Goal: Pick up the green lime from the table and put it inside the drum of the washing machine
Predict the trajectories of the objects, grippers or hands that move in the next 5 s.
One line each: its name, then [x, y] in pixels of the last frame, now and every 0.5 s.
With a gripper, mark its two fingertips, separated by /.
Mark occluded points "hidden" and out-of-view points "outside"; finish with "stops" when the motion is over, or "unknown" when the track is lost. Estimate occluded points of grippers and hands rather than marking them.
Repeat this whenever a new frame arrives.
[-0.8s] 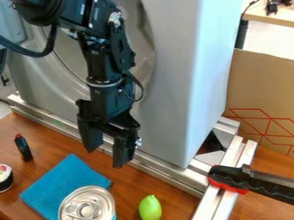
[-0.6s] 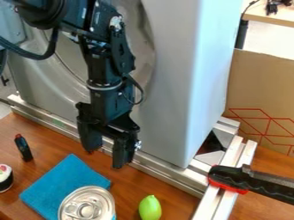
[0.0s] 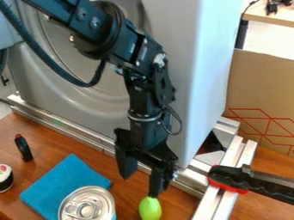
green lime: [150, 209] [150, 209] [150, 210] [151, 211] [133, 188] [104, 160] [61, 127] [49, 84] [69, 54] [107, 71] [117, 73]
black robot gripper: [129, 176]/[153, 195] [135, 191]/[158, 211] [137, 200]/[158, 215] [140, 209]/[159, 218] [122, 188]/[141, 200] [92, 160]/[112, 174] [48, 128]/[70, 138] [36, 88]/[58, 94] [59, 61]/[79, 62] [98, 78]/[117, 78] [108, 82]/[128, 79]

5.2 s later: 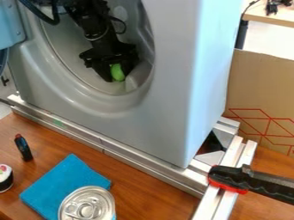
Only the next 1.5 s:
green lime: [118, 72] [110, 76] [111, 75] [113, 75]
black robot gripper: [110, 82]/[129, 79] [94, 95]/[120, 94] [83, 124]/[115, 124] [74, 147]/[111, 148]

